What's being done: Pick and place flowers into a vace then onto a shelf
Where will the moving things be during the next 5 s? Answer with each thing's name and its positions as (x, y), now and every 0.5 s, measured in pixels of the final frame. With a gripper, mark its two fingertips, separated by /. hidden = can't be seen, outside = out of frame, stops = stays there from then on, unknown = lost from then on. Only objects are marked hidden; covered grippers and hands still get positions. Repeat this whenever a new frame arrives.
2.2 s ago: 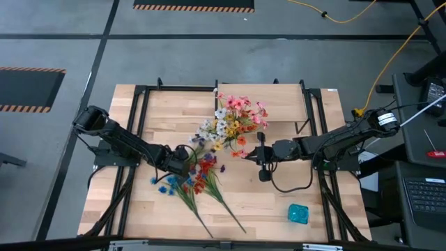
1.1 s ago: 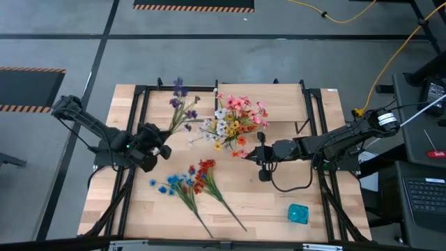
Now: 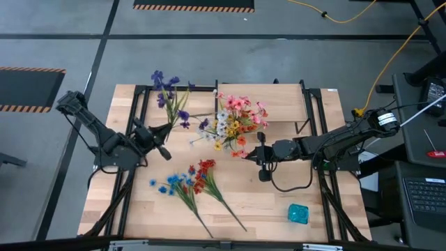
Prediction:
purple flower bunch: (174, 109) (183, 138) (196, 164) (217, 172) (240, 173) (250, 170) (254, 166) (255, 165) stops
robot's left gripper: (173, 124)/(173, 124) (185, 149)/(185, 149) (197, 171)/(197, 171) (215, 176)/(215, 176) (236, 177)/(236, 178) (243, 174)/(243, 174) (246, 168)/(246, 168) (247, 166)/(247, 166) (247, 167)/(247, 167) (246, 170)/(246, 171) (238, 182)/(237, 188)
robot's right gripper: (242, 158)/(242, 158) (242, 162)/(242, 162) (242, 170)/(242, 170) (243, 176)/(243, 175) (246, 184)/(243, 175) (245, 182)/(242, 173) (244, 179)/(241, 170) (244, 179)/(241, 170) (243, 177)/(242, 171) (243, 175)/(243, 175) (244, 175)/(244, 175)

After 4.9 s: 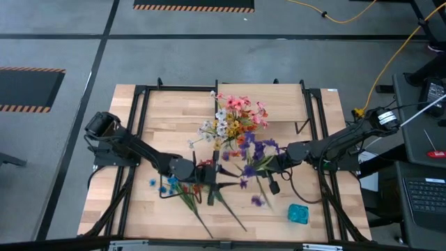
purple flower bunch: (256, 166) (270, 173) (291, 186) (311, 197) (323, 202) (332, 201) (341, 213) (338, 228) (337, 228) (331, 228) (324, 225)
robot's left gripper: (239, 179)/(238, 185) (230, 184)/(230, 189) (230, 186)/(230, 186) (230, 177)/(230, 177) (229, 173)/(229, 173) stops
robot's right gripper: (243, 175)/(243, 175) (262, 183)/(262, 183) (286, 193)/(286, 193) (307, 199)/(307, 199) (313, 197)/(313, 197) (320, 197)/(320, 197) (324, 215)/(324, 215) (322, 224)/(322, 224) (322, 225)/(321, 225) (315, 224)/(315, 224) (307, 220)/(307, 220)

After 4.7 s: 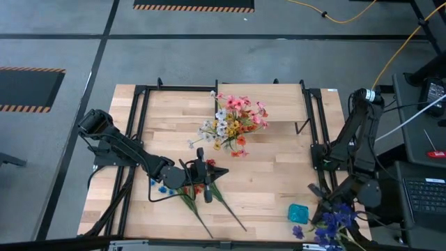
purple flower bunch: (329, 227) (321, 223) (313, 219) (311, 218) stops
robot's left gripper: (229, 170)/(229, 171) (229, 170)/(229, 171) (229, 170)/(229, 171) (229, 170)/(229, 171) (229, 170)/(229, 171) (229, 169)/(229, 170) (226, 169)/(226, 170) (221, 177)/(221, 177) (212, 204)/(212, 204) (202, 223)/(202, 223) (203, 221)/(203, 222)
robot's right gripper: (314, 224)/(314, 224) (306, 218)/(306, 218) (306, 217)/(305, 216) (308, 217)/(303, 212) (313, 210)/(308, 205) (304, 195)/(301, 191) (299, 185)/(298, 184) (295, 180)/(295, 179) (292, 176)/(292, 175) stops

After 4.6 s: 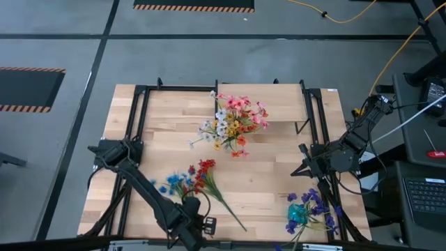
blue flower bunch: (183, 196) (183, 196) (183, 196) (183, 196) (183, 195) (183, 195) (182, 188) (181, 178) (180, 168) (183, 163) (192, 159)
red flower bunch: (212, 187) (212, 187) (212, 187) (212, 187) (212, 187) (212, 187) (211, 185) (209, 182) (208, 179) stops
robot's left gripper: (202, 223)/(202, 223) (202, 221)/(203, 221) (197, 221)/(204, 222) (190, 212)/(198, 212) (190, 210)/(198, 210) (189, 207)/(197, 207) (189, 202)/(194, 202) (185, 196)/(185, 196) (178, 186)/(178, 186) (177, 183)/(178, 183) (190, 176)/(190, 176)

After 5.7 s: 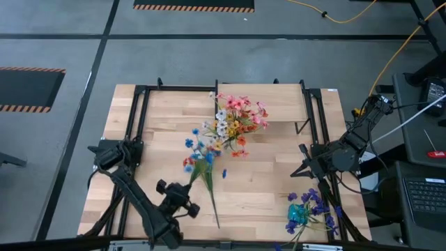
blue flower bunch: (199, 166) (224, 189) (244, 189) (264, 182) (286, 171) (290, 168) (291, 162) (291, 168) (291, 166) (292, 167) (292, 161)
robot's left gripper: (190, 184)/(191, 184) (211, 208)/(211, 209) (231, 202)/(231, 202) (247, 188)/(247, 188) (271, 176)/(271, 176) (275, 171)/(275, 171) (278, 164)/(278, 164) (278, 168)/(278, 169) (278, 165)/(278, 165) stops
robot's right gripper: (291, 176)/(291, 176) (291, 177)/(291, 176) (291, 177)/(291, 176) (291, 177)/(291, 177) (292, 178)/(291, 177) (294, 177)/(293, 176) (293, 179)/(290, 170) (281, 168)/(279, 159) (281, 172)/(279, 164) (278, 168)/(276, 159) (277, 164)/(277, 163)

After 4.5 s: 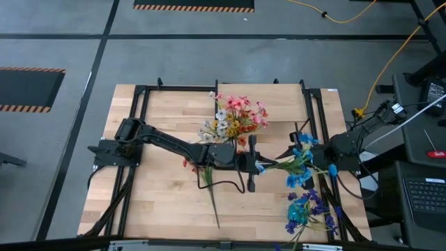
blue flower bunch: (292, 167) (292, 161) (299, 155) (306, 154) (313, 158) (321, 174) (331, 192) (339, 203) (341, 208) (341, 214) (343, 219)
robot's left gripper: (278, 163)/(278, 164) (278, 162)/(278, 162) (275, 166)/(275, 173) (262, 194)/(262, 201) (254, 198)/(254, 198) (250, 190)/(250, 190) (253, 181)/(253, 181) (254, 172)/(254, 173) stops
robot's right gripper: (278, 168)/(276, 159) (277, 164)/(277, 163) (280, 162)/(280, 162) (291, 162)/(291, 162) (303, 165)/(303, 165) (308, 179)/(308, 179) (320, 192)/(320, 192) (325, 200)/(325, 199) (329, 205)/(329, 205) (327, 217)/(327, 217) (327, 218)/(327, 218)

